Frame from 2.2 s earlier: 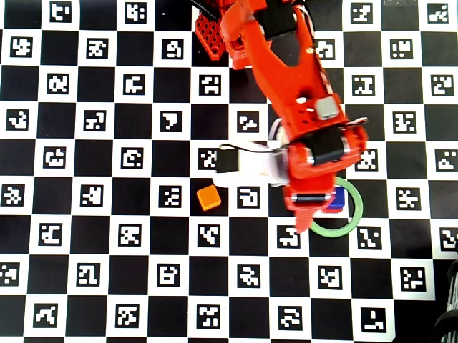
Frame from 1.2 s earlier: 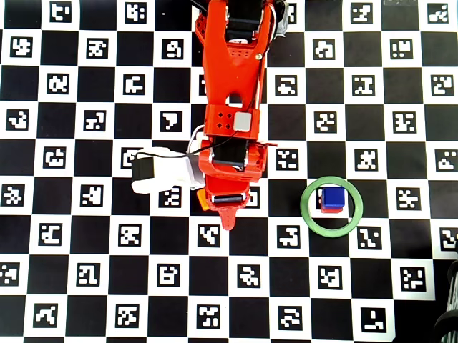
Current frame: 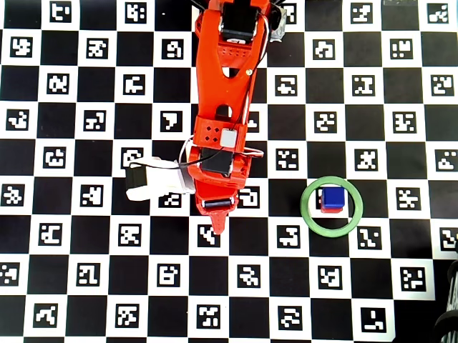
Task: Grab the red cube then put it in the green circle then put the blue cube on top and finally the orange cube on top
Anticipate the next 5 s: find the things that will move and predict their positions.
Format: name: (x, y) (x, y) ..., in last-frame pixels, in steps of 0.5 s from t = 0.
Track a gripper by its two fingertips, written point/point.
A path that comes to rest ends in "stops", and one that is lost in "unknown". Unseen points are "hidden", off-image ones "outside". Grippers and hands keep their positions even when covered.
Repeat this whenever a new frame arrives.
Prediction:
red robot gripper: (219, 233)/(213, 190) (225, 231)/(213, 190) (231, 229)/(211, 189) (225, 234)/(206, 191) (221, 227)/(206, 190) (213, 207)/(205, 189) (213, 204)/(207, 187) (237, 198)/(232, 181) (274, 192)/(271, 174) (310, 190)/(312, 172) (339, 191)/(342, 172)

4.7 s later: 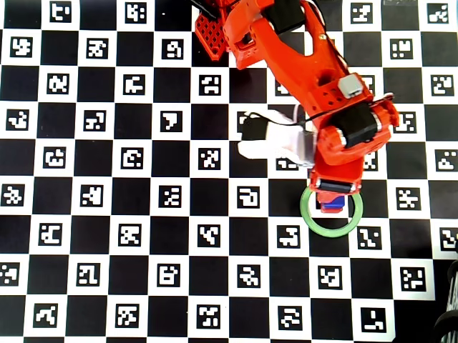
red robot gripper: (325, 189)/(328, 171) (349, 191)/(351, 173) (348, 194)/(351, 176) (345, 196)/(347, 178) (341, 199)/(343, 180) (337, 202)/(339, 183) (337, 204)/(338, 183) (337, 206)/(338, 183) (338, 208)/(338, 182) (342, 209)/(343, 178) (331, 205)/(332, 171)

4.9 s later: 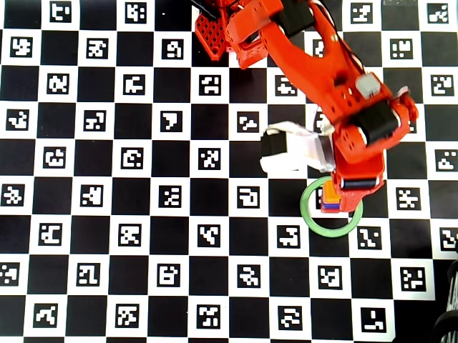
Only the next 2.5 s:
red robot gripper: (346, 211)/(346, 175) (271, 182)/(273, 157) (252, 158)/(248, 149) (243, 143)/(236, 140) (241, 135)/(234, 133) (239, 128)/(233, 126)

